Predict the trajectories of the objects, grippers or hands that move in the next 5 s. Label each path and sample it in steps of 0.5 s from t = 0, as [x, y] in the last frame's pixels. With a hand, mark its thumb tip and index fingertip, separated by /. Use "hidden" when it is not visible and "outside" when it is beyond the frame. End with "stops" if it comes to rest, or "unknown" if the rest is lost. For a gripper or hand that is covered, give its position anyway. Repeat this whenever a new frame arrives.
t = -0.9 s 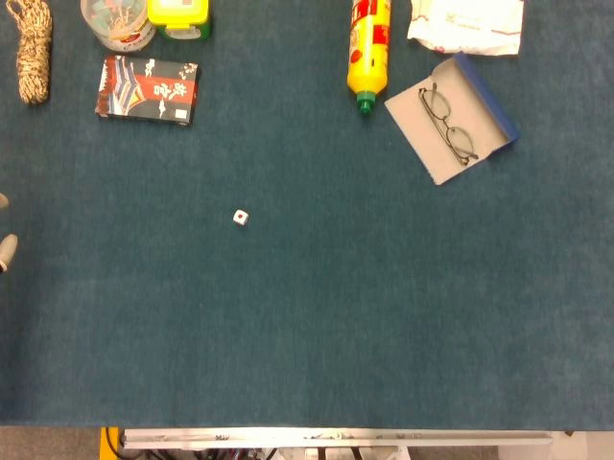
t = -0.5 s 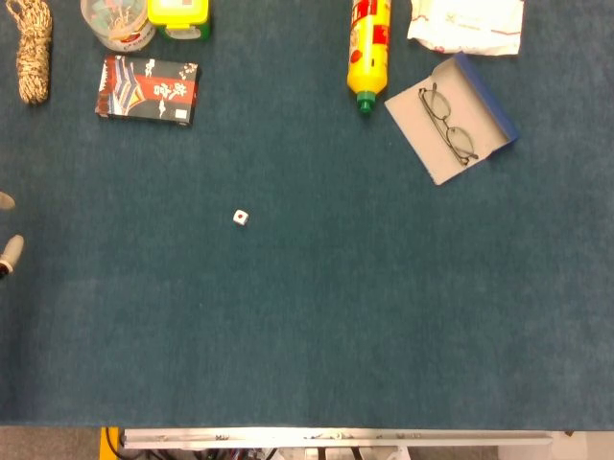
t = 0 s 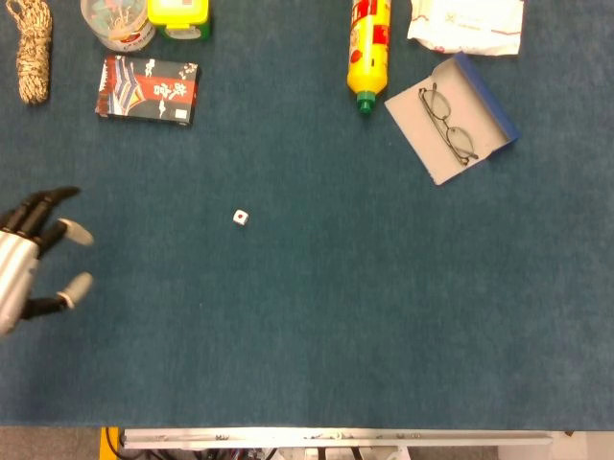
small white die: [241, 218] [241, 218] [241, 218] [241, 218] [241, 218] [241, 218] [241, 218] [242, 215] [241, 205] [242, 199] [243, 198]
five-fingered robot hand: [88, 276]/[91, 241] [158, 312]/[169, 281] [192, 300]/[209, 259] [217, 291]/[239, 242] [218, 282]/[239, 233] [214, 278]/[234, 233] [219, 276]/[238, 233] [222, 271]/[241, 227] [223, 259]/[239, 214] [229, 257]/[247, 212] [229, 255]/[247, 210]

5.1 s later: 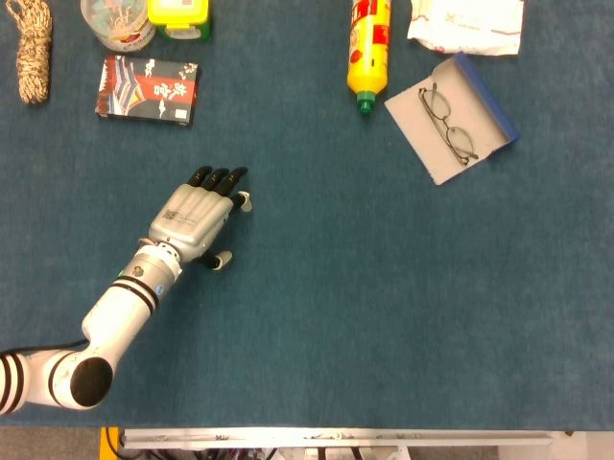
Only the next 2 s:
small white die: [243, 198] [240, 193] [239, 187] [238, 179] [238, 178]
five-fingered robot hand: [229, 254]/[247, 210] [227, 248]/[243, 203] [226, 240]/[243, 196] [227, 232]/[242, 188] [227, 232]/[244, 187]

